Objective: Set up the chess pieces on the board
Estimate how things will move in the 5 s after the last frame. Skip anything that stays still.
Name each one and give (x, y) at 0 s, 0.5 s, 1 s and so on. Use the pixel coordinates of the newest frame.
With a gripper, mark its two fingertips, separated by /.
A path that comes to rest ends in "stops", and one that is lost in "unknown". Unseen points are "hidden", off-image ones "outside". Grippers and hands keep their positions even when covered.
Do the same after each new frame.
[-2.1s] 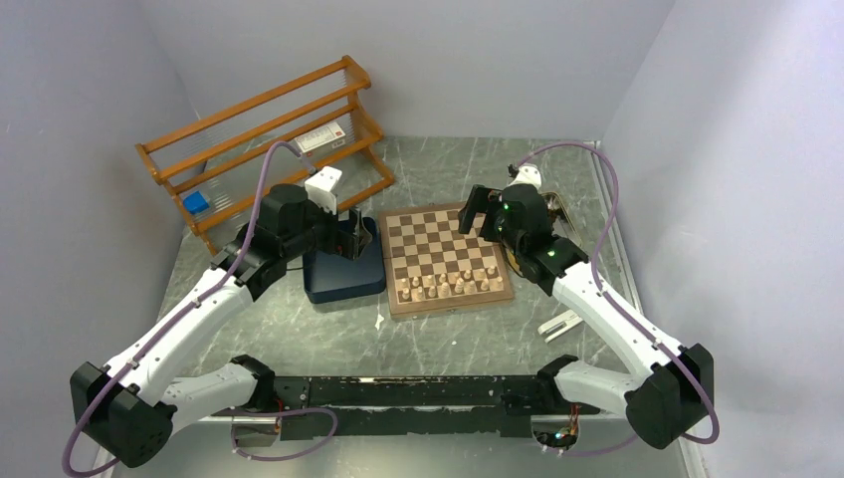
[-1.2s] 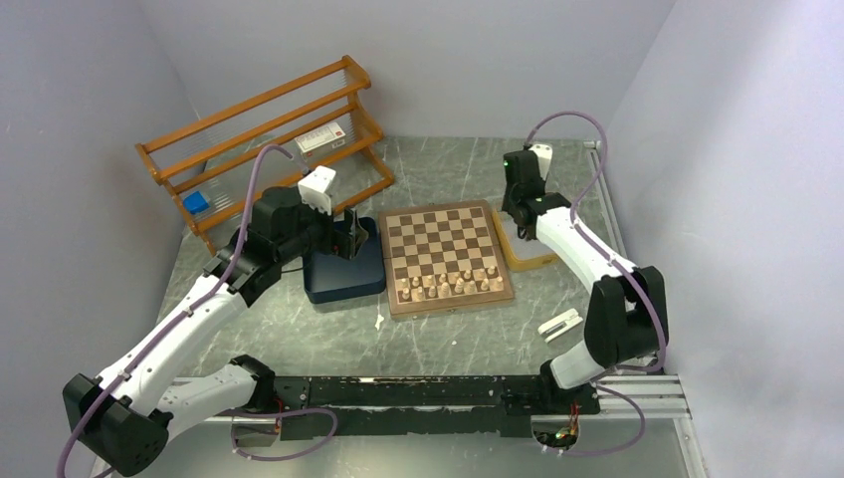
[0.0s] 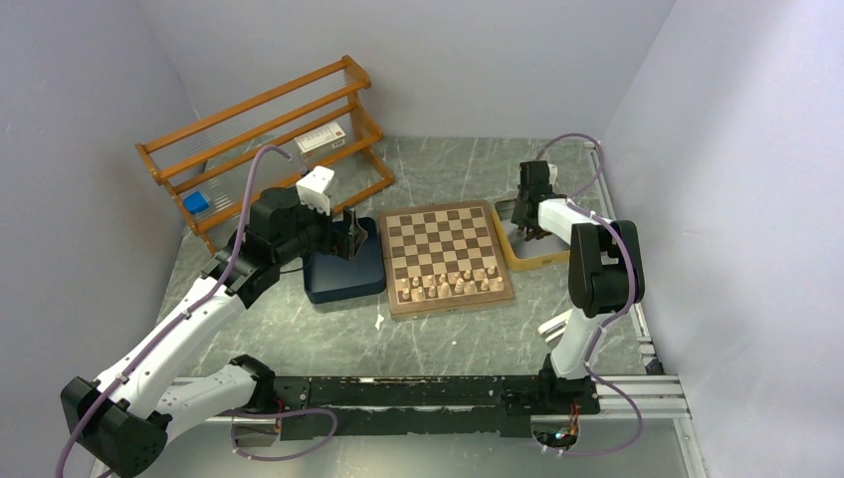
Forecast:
dark brown chess rook: (521, 227) (521, 227) hidden hidden hidden hidden (476, 210) stops
robot's right gripper: (521, 220)/(528, 222) (524, 219)/(529, 220) (496, 194)/(501, 195) (471, 196)/(476, 196) (474, 201)/(479, 201) (475, 202)/(480, 202) (476, 205)/(481, 206) (473, 207)/(484, 208) (476, 190)/(491, 191) (524, 188)/(535, 190) (546, 205)/(557, 209)

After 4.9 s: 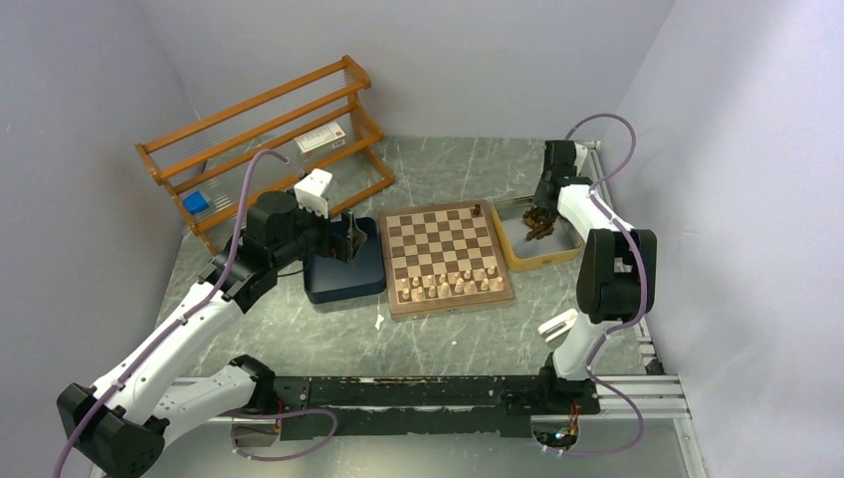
dark brown chess bishop: (543, 221) (543, 221) (543, 221) (543, 220) (542, 217) (528, 199) (490, 198) (457, 200) (454, 206) stops
robot's right gripper: (545, 201)/(556, 205) (545, 211)/(556, 215) (544, 215)/(553, 218) (547, 216)/(551, 218) (547, 216)/(551, 217) (536, 193)/(539, 194) (494, 178)/(497, 179) (458, 193)/(461, 193) (454, 199)/(458, 200) stops

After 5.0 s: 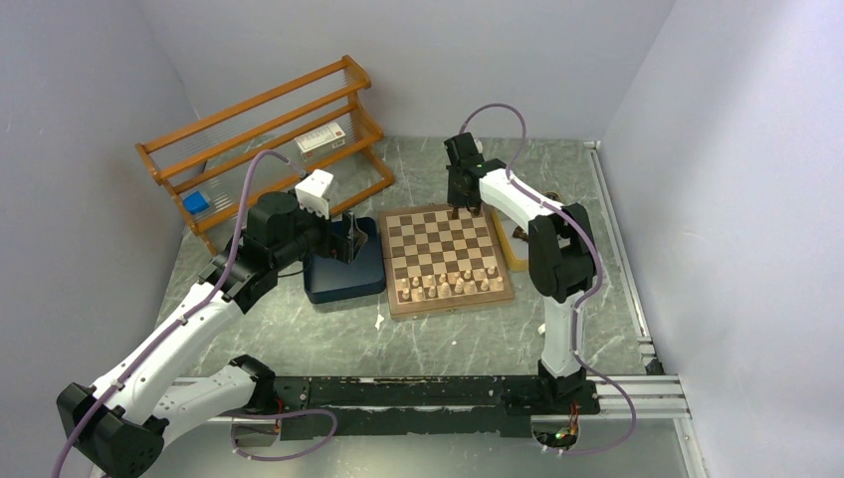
robot's right gripper: (455, 205)/(458, 205) (453, 203)/(457, 203) (453, 203)/(457, 203) (453, 203)/(457, 204) (451, 205)/(460, 205) (449, 204)/(463, 204) (473, 177)/(483, 178) (528, 203)/(538, 206) (525, 210)/(532, 212) stops

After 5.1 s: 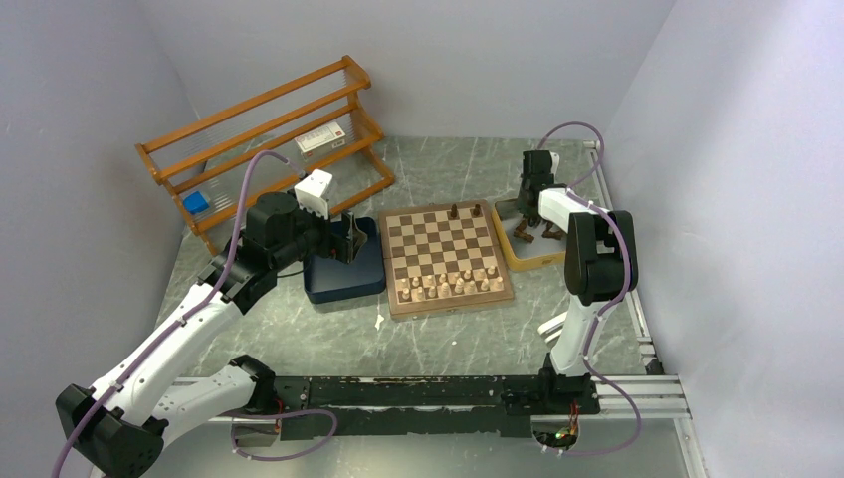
robot's right gripper: (527, 209)/(531, 210) (529, 206)/(532, 207) (506, 188)/(509, 189) (479, 201)/(482, 201) (479, 217)/(482, 217) (480, 215)/(483, 216) (478, 212)/(481, 212) (478, 212)/(482, 213) (478, 213)/(482, 213) (477, 219)/(484, 219) (477, 219)/(484, 220)

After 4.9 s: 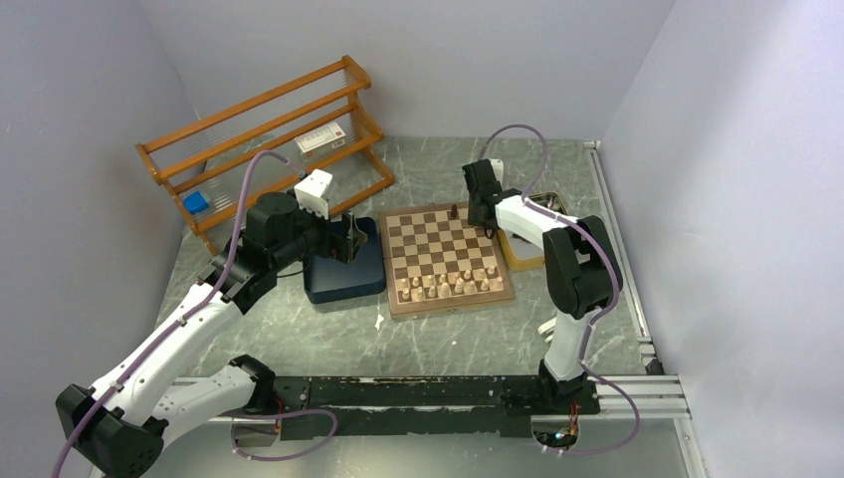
dark brown chess bishop: hidden hidden hidden (535, 214) (535, 214) (535, 214) (535, 214) (534, 212) (530, 206) (527, 201) (505, 198)
robot's right gripper: (477, 219)/(484, 220) (476, 215)/(484, 216) (492, 197)/(500, 198) (533, 200)/(542, 203) (541, 202)/(549, 205) (538, 202)/(545, 205) (538, 203)/(544, 205) (538, 206)/(543, 207) (541, 206)/(545, 208) (539, 199)/(543, 200) (501, 192)/(505, 193)

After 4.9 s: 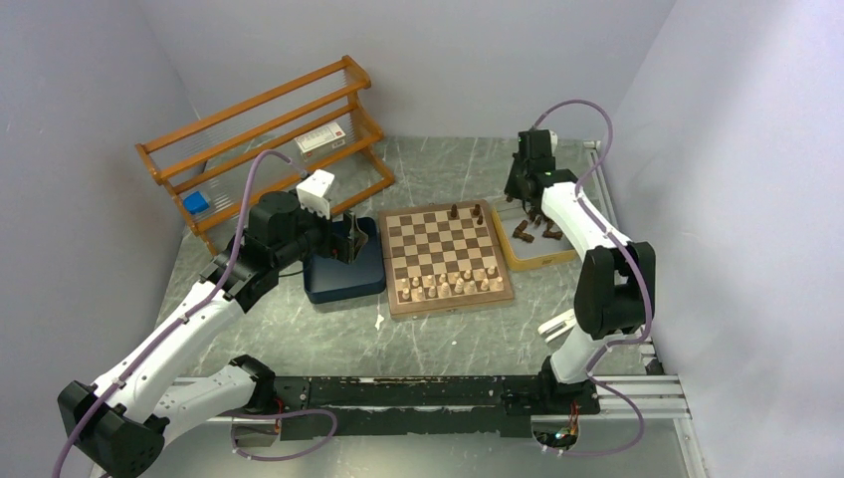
dark brown chess bishop: (510, 197) (478, 202) (453, 204) (423, 206) (417, 209) stops
robot's right gripper: (511, 190)/(515, 191) (468, 195)/(472, 196) (453, 196)/(458, 197) (422, 200)/(426, 200) (415, 207)/(419, 207) (416, 210)/(420, 210) (416, 211)/(421, 210) (413, 214)/(421, 213) (409, 210)/(423, 209) (420, 194)/(435, 193) (491, 182)/(501, 184)

